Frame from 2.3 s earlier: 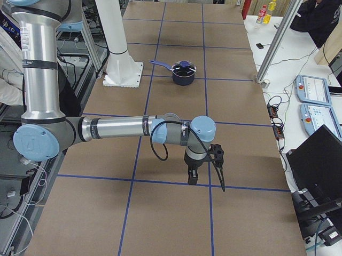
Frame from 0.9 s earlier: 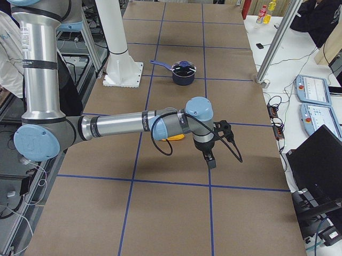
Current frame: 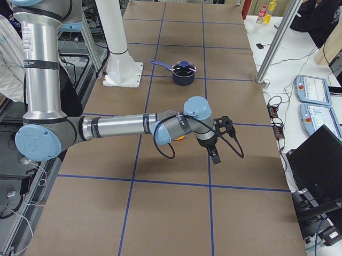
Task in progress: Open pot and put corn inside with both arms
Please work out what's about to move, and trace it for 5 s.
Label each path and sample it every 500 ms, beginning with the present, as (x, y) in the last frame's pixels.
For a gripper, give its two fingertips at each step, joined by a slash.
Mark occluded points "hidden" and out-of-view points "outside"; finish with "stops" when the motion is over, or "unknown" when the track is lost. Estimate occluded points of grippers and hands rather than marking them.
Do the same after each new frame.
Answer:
robot's left gripper: outside/(204, 3) (201, 23)/(200, 27) (193, 41)/(192, 47) (185, 49)/(183, 55) (181, 54)/(183, 60) (181, 58)/(186, 63) (184, 59)/(187, 65) (185, 59)/(186, 66) (183, 61)/(183, 68) (182, 63)/(183, 69) (182, 64)/(182, 69)

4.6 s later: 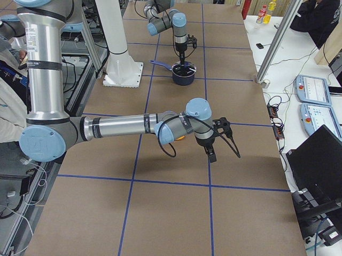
glass lid with blue knob: (184, 68) (184, 67) (184, 66) (185, 62) (188, 49) (192, 37) (192, 32) (189, 32) (187, 32) (185, 34) (185, 36)
robot's left gripper: (182, 63)/(182, 69) (182, 64)/(182, 69) (182, 64)/(182, 69) (182, 58)/(182, 63) (186, 43)/(184, 47) (191, 30)/(189, 35) (193, 26)/(191, 30) (187, 28)/(185, 31) (185, 29)/(183, 32) (185, 31)/(182, 34) (185, 32)/(182, 35)

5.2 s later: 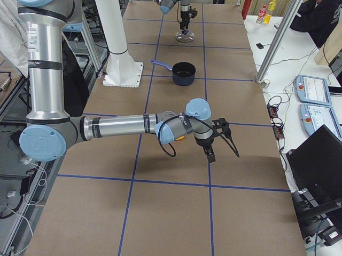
yellow corn cob: (172, 137) (172, 137) (172, 137) (172, 137) (172, 137) (172, 136) (172, 136) (173, 136) (183, 121) (187, 98) (185, 73)
robot's left gripper: (186, 31)/(182, 35) (194, 23)/(190, 27) outside/(200, 3) outside outside outside outside outside outside outside outside
robot's right gripper: (205, 144)/(211, 160) (205, 143)/(210, 160) (202, 138)/(206, 154) (192, 134)/(194, 148) (181, 128)/(182, 141) (175, 130)/(176, 142) (171, 132)/(172, 141) (170, 134)/(171, 140) (179, 124)/(180, 129) (192, 88)/(194, 93) (187, 65)/(187, 69)

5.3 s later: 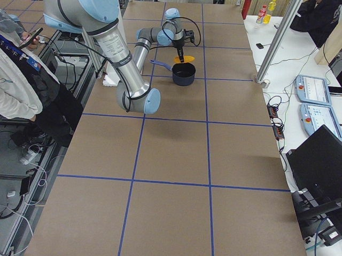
yellow corn cob: (184, 59) (186, 63) (187, 68) (187, 69) (186, 70) (185, 74) (185, 77) hidden hidden (185, 77) (185, 77)
robot's right gripper: (182, 59)/(183, 63) (182, 63)/(183, 66) (186, 69)/(187, 72) (186, 70)/(186, 73) (183, 71)/(184, 74) (183, 72)/(184, 76) (187, 68)/(188, 75) (205, 80)/(209, 89) (209, 112)/(216, 124) (193, 152)/(199, 169) (180, 167)/(183, 186)

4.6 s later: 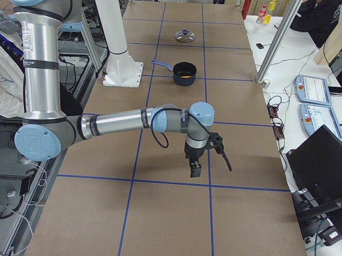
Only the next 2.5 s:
robot's right gripper: (188, 159)/(193, 176) (180, 168)/(182, 186) stops

